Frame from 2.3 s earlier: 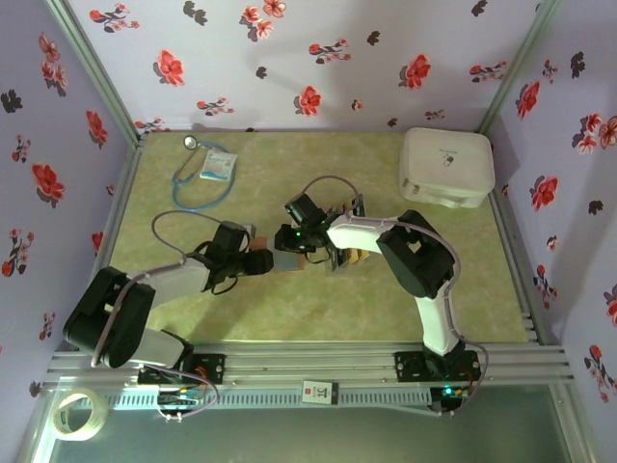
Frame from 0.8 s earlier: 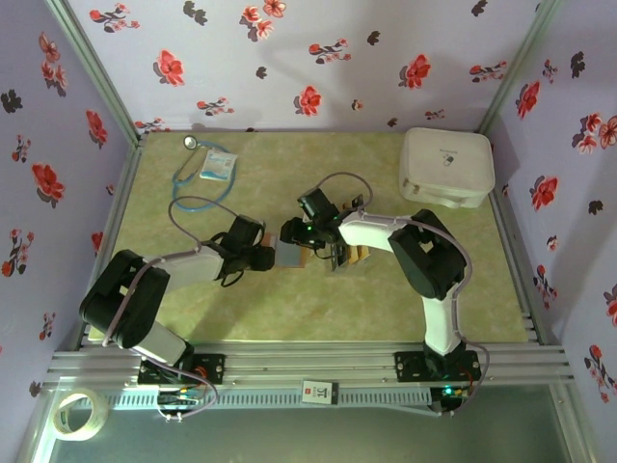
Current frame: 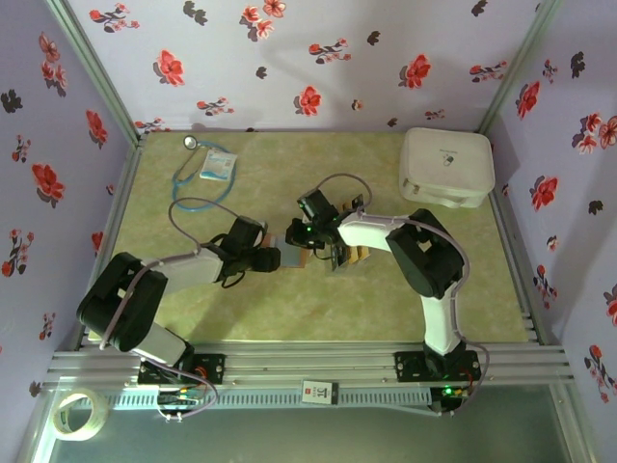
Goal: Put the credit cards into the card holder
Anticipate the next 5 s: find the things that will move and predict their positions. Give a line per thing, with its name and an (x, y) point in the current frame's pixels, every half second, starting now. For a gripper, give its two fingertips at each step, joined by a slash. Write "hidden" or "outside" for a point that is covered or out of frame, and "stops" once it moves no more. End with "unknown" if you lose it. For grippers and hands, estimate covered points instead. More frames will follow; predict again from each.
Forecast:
robot's left gripper: (255, 255)/(275, 257) (255, 255)/(276, 257) (255, 256)/(273, 257) (255, 256)/(272, 257) (255, 256)/(272, 257) (255, 255)/(273, 257) (231, 243)/(262, 241) (222, 242)/(253, 237) (222, 248)/(253, 243) (227, 246)/(258, 240) (229, 246)/(260, 240)
robot's right gripper: (289, 239)/(292, 240) (284, 242)/(287, 242) (282, 241)/(286, 242) (284, 232)/(297, 236) (283, 237)/(295, 240) (279, 236)/(290, 239) (262, 232)/(275, 236) (251, 237)/(263, 241) (269, 241)/(283, 244) (332, 290)/(346, 289) (343, 268)/(353, 268)

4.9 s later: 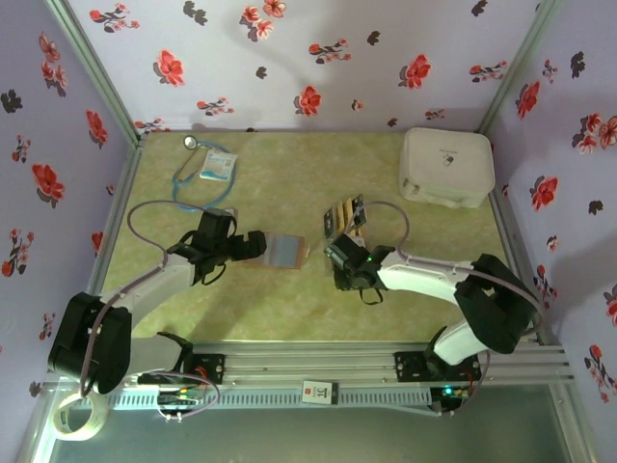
brown card holder with clear sleeves: (274, 251) (274, 251) (274, 251) (273, 251) (280, 255) (299, 262) stops
clear stand with black and gold cards: (347, 233) (340, 205) (337, 193) stops
robot's right gripper: (344, 277)/(354, 277) (335, 232)/(344, 233) (312, 232)/(329, 233) (308, 245)/(317, 245) (320, 253)/(320, 253) (337, 255)/(347, 254) (324, 193)/(340, 192) (321, 207)/(333, 204) (319, 209)/(330, 205) (320, 212)/(330, 208) (318, 213)/(325, 211)

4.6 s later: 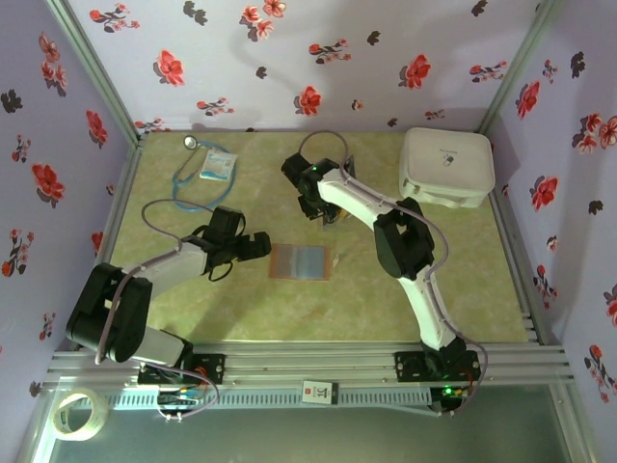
black credit card: (325, 212) (325, 212) (325, 212) (324, 207) (324, 219) (329, 232) (336, 244) (331, 246) (322, 248) (315, 252) (312, 252)
robot's left gripper: (234, 251)/(264, 244) (234, 250)/(264, 243) (234, 250)/(264, 243) (235, 250)/(265, 243) (245, 251)/(274, 246) (261, 251)/(289, 247) (270, 258)/(299, 255) (273, 261)/(302, 257) (255, 257)/(286, 257) (254, 261)/(286, 262) (251, 261)/(283, 263)
robot's right gripper: (319, 213)/(330, 209) (319, 213)/(325, 211) (323, 210)/(324, 209) (322, 206)/(322, 206) (325, 205)/(325, 205) (335, 235)/(335, 235) (344, 246)/(344, 246) (336, 244)/(336, 244) (326, 247)/(326, 247) (319, 252)/(319, 252) (317, 252)/(317, 252)

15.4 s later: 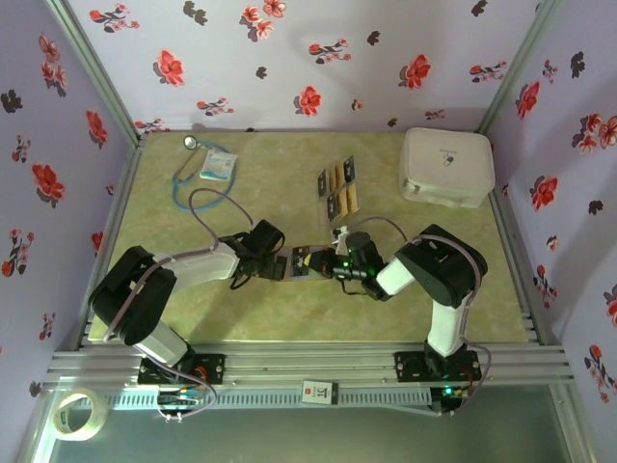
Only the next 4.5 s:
black credit card: (301, 261) (299, 262) (299, 262) (300, 262) (300, 262) (298, 262) (295, 261) (291, 261) stops
robot's left gripper: (244, 260)/(277, 266) (245, 260)/(277, 266) (245, 260)/(277, 266) (241, 256)/(274, 259) (232, 256)/(265, 258) (231, 259)/(263, 262) (233, 257)/(265, 260) stops
robot's right gripper: (306, 261)/(306, 261) (304, 262)/(305, 263) (302, 259)/(309, 261) (313, 247)/(314, 247) (314, 261)/(314, 261) (312, 261)/(312, 261) (306, 259)/(306, 259) (300, 260)/(300, 260) stops

